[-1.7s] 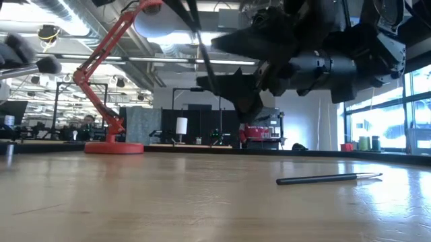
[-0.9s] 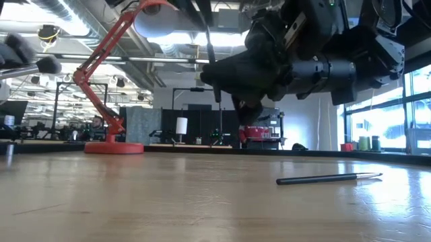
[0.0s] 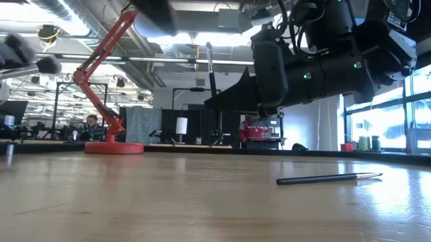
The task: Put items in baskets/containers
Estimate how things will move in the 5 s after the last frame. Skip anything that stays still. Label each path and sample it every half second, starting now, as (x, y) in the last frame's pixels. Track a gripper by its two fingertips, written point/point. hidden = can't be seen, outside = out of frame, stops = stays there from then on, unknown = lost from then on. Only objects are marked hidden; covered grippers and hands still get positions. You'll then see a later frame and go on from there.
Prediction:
small black eyeshadow brush: (213, 85) (213, 85) (214, 86) (214, 87) (214, 90) (214, 88) (211, 88) (198, 92) (181, 73) (46, 35) (26, 24)
large fluffy makeup brush: (27, 69) (27, 69) (27, 69) (27, 69) (27, 69) (27, 69) (27, 69) (27, 69) (27, 69) (27, 70) (30, 148)
wide grey-bristled makeup brush: (17, 50) (17, 50) (17, 50) (17, 50) (17, 50) (17, 50) (17, 50) (17, 50) (17, 50) (13, 50) (5, 54)
robot's left gripper: (176, 33)/(176, 37) (203, 25)/(207, 11) (203, 49)/(208, 39) (214, 56)/(218, 48) (216, 53)/(216, 53) (217, 50)/(217, 50) (216, 52)/(220, 44) (215, 53)/(215, 53) (197, 53)/(197, 53) (113, 6)/(113, 6) (72, 4)/(72, 4)
robot's right gripper: (206, 106)/(207, 106) (206, 106)/(208, 106) (206, 106)/(207, 107) (206, 106)/(208, 107) (207, 112)/(209, 112) (207, 108)/(208, 109) (206, 105)/(208, 107) (206, 109)/(208, 110) (202, 107)/(209, 114) stops

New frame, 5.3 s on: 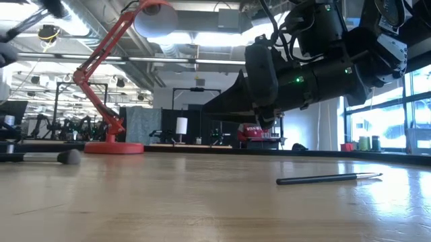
robot's left gripper: (61, 17)/(61, 17) (46, 34)/(43, 29) (89, 82)/(88, 80) (86, 148)/(77, 150) (78, 161)/(73, 163) (112, 102)/(112, 102) outside outside outside outside outside
robot's right gripper: (203, 110)/(209, 116) (203, 110)/(209, 116) (217, 98)/(223, 101) (228, 108)/(234, 109) (232, 114)/(237, 114) (231, 113)/(236, 113) (240, 127)/(246, 127) (239, 125)/(245, 126) (228, 108)/(235, 111) stops

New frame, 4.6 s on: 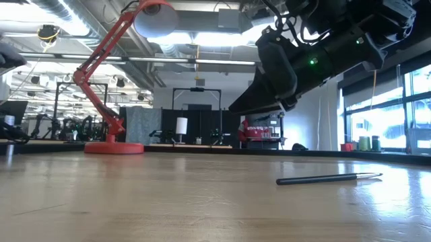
thin black detail brush: hidden hidden hidden hidden hidden hidden hidden hidden (193, 163) (214, 163) (231, 163)
robot's left gripper: outside outside (108, 74)/(90, 61) (18, 161)/outside outside outside outside (83, 185)/(82, 185) (205, 136)/(205, 136) (198, 125)/(198, 125) (221, 135)/(222, 139)
robot's right gripper: (230, 111)/(236, 113) (229, 111)/(235, 115) (233, 119)/(239, 122) (240, 129)/(245, 130) (239, 128)/(244, 130) (239, 127)/(244, 129) (239, 127)/(244, 129) (237, 124)/(242, 126) (240, 129)/(245, 130) (246, 137)/(252, 137) (269, 146)/(275, 144)

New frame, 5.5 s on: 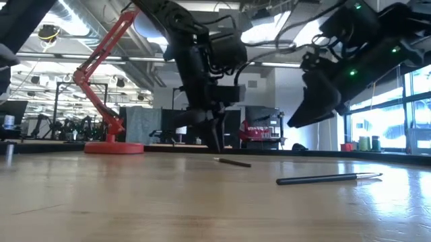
thin black detail brush: (233, 163) (214, 162) (199, 163) (197, 161) (189, 148) (156, 87) (171, 75) (215, 85) (226, 87) (219, 112) (237, 109)
robot's left gripper: (221, 149)/(217, 153) (206, 166)/(201, 169) (185, 141)/(181, 141) (163, 167)/(154, 169) (159, 160)/(159, 160) (141, 83)/(140, 83) (144, 64)/(144, 64) (195, 76)/(195, 76) (200, 76)/(199, 76) (204, 74)/(202, 77) (203, 96)/(203, 99)
robot's right gripper: (288, 126)/(294, 126) (290, 118)/(295, 120) (291, 118)/(295, 121) (290, 116)/(295, 119) (290, 116)/(295, 119) (290, 116)/(295, 119) (263, 56)/(261, 72) (228, 73)/(219, 100) (213, 80)/(208, 95) (206, 119)/(206, 121) (227, 123)/(228, 124)

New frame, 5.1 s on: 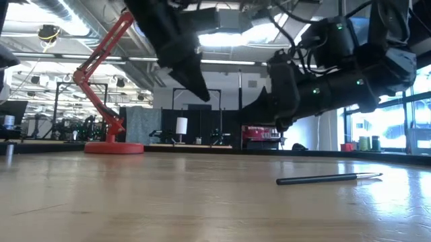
thin black detail brush: (240, 108) (240, 106) (240, 103) (240, 104) (240, 106) hidden hidden (20, 23) hidden hidden hidden
robot's left gripper: (205, 99)/(207, 101) (226, 46)/(228, 40) (233, 61)/(237, 54) (238, 59)/(241, 53) (248, 70)/(250, 67) (240, 77)/(240, 77) (172, 32)/(172, 32) outside outside outside outside
robot's right gripper: (229, 120)/(229, 121) (230, 113)/(230, 113) (228, 111)/(229, 111) (228, 112)/(229, 112) (229, 116)/(229, 116) (228, 117)/(229, 118) (225, 110)/(227, 118) (226, 115)/(228, 122) (226, 115)/(228, 122) (226, 117)/(228, 125) (227, 123)/(230, 130)

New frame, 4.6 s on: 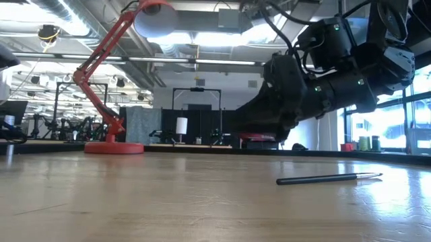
slim black brush with silver ferrule: (329, 178) (329, 178) (329, 178) (329, 178) (329, 178) (328, 168) (317, 150) (278, 133) (262, 131) (265, 74) (275, 40)
robot's left gripper: outside outside (199, 44)/(204, 38) (325, 88)/(337, 80) (306, 126)/(316, 123) (309, 126)/(320, 123) (310, 126)/(319, 125) (303, 145)/(310, 141) (294, 145)/(295, 145) (284, 74)/(286, 74) (289, 34)/(290, 33)
robot's right gripper: (226, 120)/(229, 128) (227, 124)/(230, 131) (280, 129)/(278, 131) (397, 157)/(376, 161) (386, 164)/(362, 162) (385, 190)/(376, 188) (359, 148)/(358, 148) (326, 131)/(326, 131) (299, 111)/(295, 112) (290, 85)/(292, 92) (303, 58)/(289, 73)

